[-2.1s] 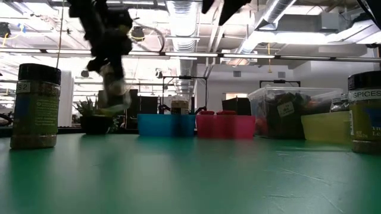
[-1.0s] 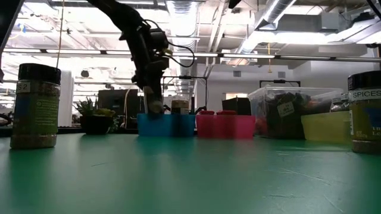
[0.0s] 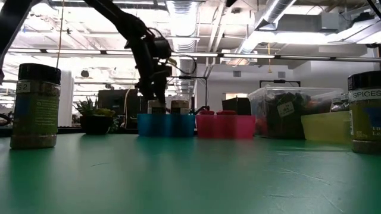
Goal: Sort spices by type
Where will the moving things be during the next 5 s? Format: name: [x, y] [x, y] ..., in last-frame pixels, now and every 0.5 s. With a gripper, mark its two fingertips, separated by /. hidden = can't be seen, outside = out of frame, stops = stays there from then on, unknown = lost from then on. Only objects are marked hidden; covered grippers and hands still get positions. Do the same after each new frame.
robot's left gripper: [155, 105]/[163, 103] [157, 67]/[164, 61] [131, 32]/[134, 16] [88, 44]/[91, 30] [64, 87]/[66, 84] [41, 100]/[45, 98] [35, 114]/[43, 112] [33, 118]/[38, 117] [41, 93]/[45, 89] [21, 25]/[16, 6] outside
robot's right gripper: outside/[229, 8] [217, 11]/[231, 19] [215, 26]/[224, 36] [233, 18]/[240, 39] outside/[248, 21] outside/[247, 19] outside/[244, 20] outside/[243, 20] outside/[244, 21] [230, 7]/[243, 33] outside/[245, 20]

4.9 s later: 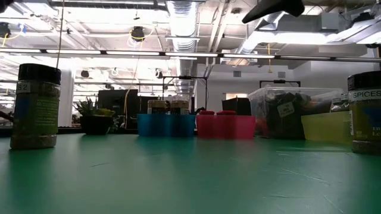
green-labeled spice jar with black lid: [36, 106] [36, 106] [36, 106] [36, 106] [36, 106] [36, 106] [36, 106] [36, 106] [35, 100] [25, 69] [16, 38]
robot's left gripper: outside outside outside outside outside outside [22, 51]/outside [42, 75]/[11, 55] [56, 90]/[24, 74] [57, 118]/[26, 116] [36, 99]/[12, 92]
robot's right gripper: outside/[244, 22] outside/[248, 15] outside/[245, 19] outside/[245, 18] outside/[245, 18] outside/[243, 16] outside/[239, 8] outside/[237, 7] stops

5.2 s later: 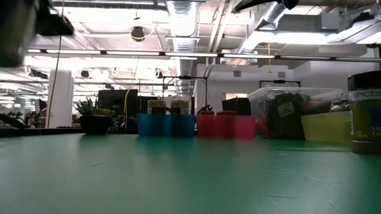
robot's left gripper: [17, 48]/outside outside outside outside outside outside outside outside outside outside outside

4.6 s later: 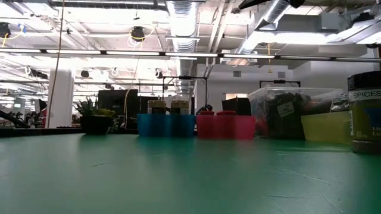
robot's left gripper: outside outside outside outside outside outside outside [48, 5]/outside outside outside outside
robot's right gripper: outside/[240, 9] outside/[238, 12] outside/[238, 12] outside/[238, 12] outside/[238, 12] outside/[238, 12] outside/[212, 18] outside outside outside outside

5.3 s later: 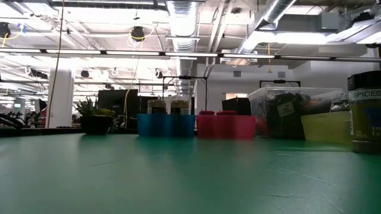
green-labeled spice jar with black lid: hidden hidden hidden [120, 3] [109, 2] [98, 1] hidden hidden hidden hidden hidden

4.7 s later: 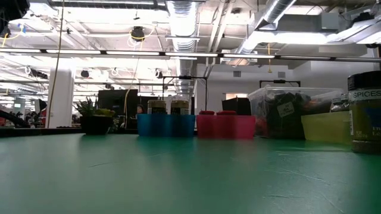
robot's left gripper: outside outside outside outside outside outside outside outside outside outside [23, 13]/outside
robot's right gripper: outside outside outside outside outside outside outside outside outside outside/[213, 38] outside/[162, 25]

